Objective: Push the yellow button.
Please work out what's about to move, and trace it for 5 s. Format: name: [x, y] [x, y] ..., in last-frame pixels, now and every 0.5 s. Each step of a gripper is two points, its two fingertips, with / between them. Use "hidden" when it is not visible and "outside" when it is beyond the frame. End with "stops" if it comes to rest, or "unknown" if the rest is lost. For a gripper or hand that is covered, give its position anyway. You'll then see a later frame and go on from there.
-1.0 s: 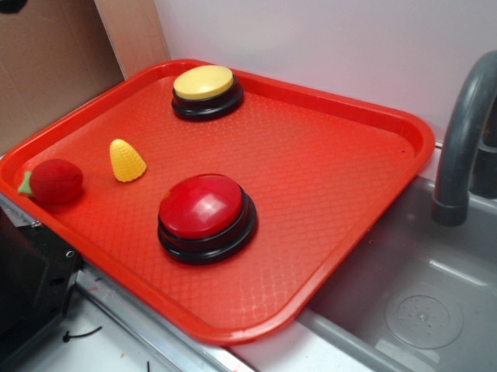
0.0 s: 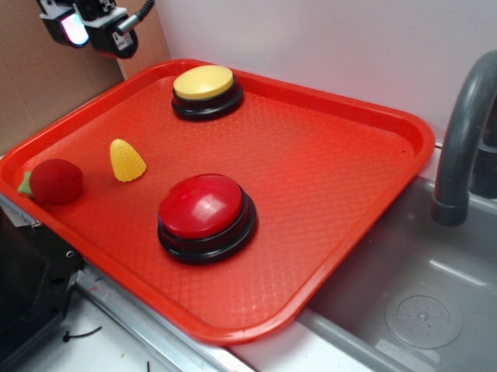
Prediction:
robot's right gripper: [83, 41]/[122, 48] [119, 52]/[157, 51] [156, 63]/[195, 71] [174, 73]/[212, 83] [175, 83]/[213, 94] [148, 49]/[189, 58] [119, 34]/[163, 43] [101, 30]/[146, 39] [84, 22]/[130, 29] [69, 19]/[116, 26] [66, 11]/[113, 17]

